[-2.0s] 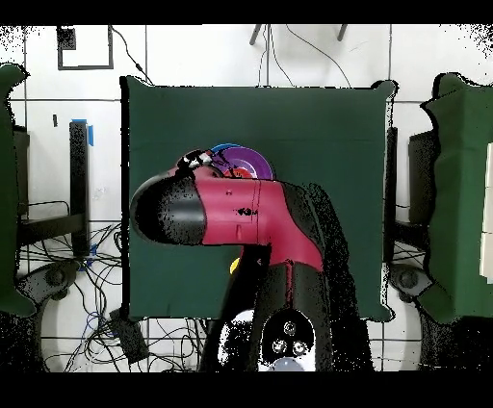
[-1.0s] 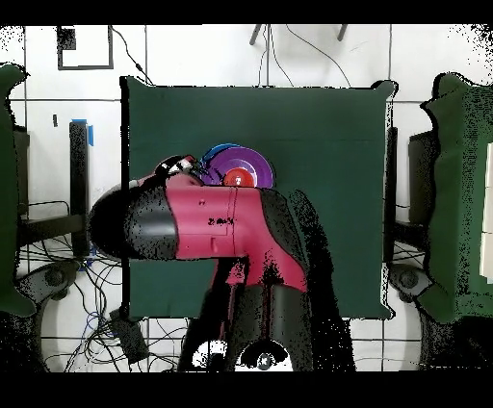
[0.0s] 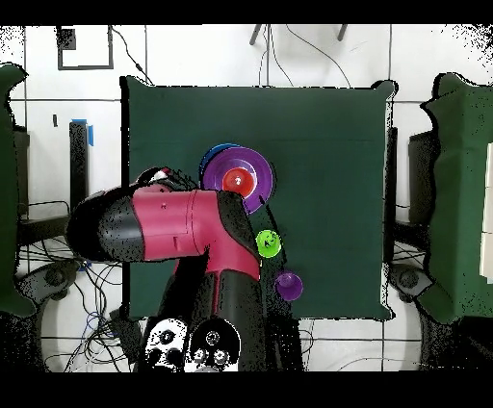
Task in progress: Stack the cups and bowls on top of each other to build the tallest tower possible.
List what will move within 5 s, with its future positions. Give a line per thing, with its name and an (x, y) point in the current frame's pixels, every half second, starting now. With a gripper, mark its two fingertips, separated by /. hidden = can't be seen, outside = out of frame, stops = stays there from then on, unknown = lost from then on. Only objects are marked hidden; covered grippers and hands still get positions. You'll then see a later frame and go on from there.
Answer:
gripper: (183, 176)/(196, 191) (187, 173)/(200, 186) (192, 175)/(205, 188) (198, 175)/(210, 188) (189, 179)/(202, 192) (182, 183)/(194, 196) (183, 185)/(195, 198) (180, 190)/(191, 203) (178, 190)/(189, 204) (183, 187)/(193, 201) (184, 186)/(194, 200)

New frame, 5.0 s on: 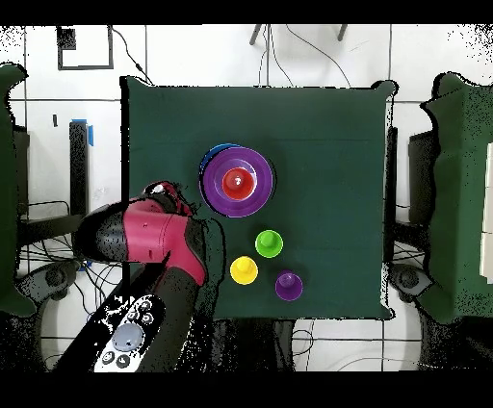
gripper: (184, 186)/(194, 200) (180, 186)/(190, 200) (176, 186)/(186, 200) (175, 187)/(185, 200) (176, 188)/(185, 201) (176, 188)/(185, 201) (176, 188)/(185, 201) (175, 185)/(184, 199) (169, 186)/(179, 200) stops

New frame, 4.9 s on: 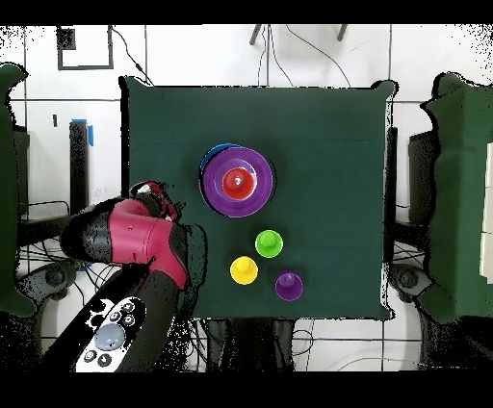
gripper: (170, 186)/(179, 199) (171, 185)/(180, 199) (172, 185)/(181, 199) (172, 185)/(181, 199) (173, 185)/(182, 199) (173, 185)/(182, 199) (166, 178)/(176, 193) (156, 170)/(166, 186) (163, 167)/(173, 183) (188, 173)/(197, 190) (227, 188)/(233, 206)

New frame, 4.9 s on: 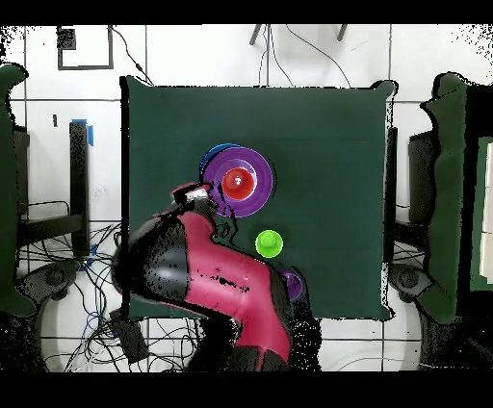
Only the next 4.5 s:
gripper: (216, 184)/(223, 202) (270, 202)/(275, 220) (288, 210)/(294, 226) (273, 213)/(282, 227) (264, 219)/(274, 231) (267, 221)/(276, 233) (277, 217)/(286, 229) (273, 224)/(283, 236) (269, 242)/(278, 253) (274, 252)/(284, 263)

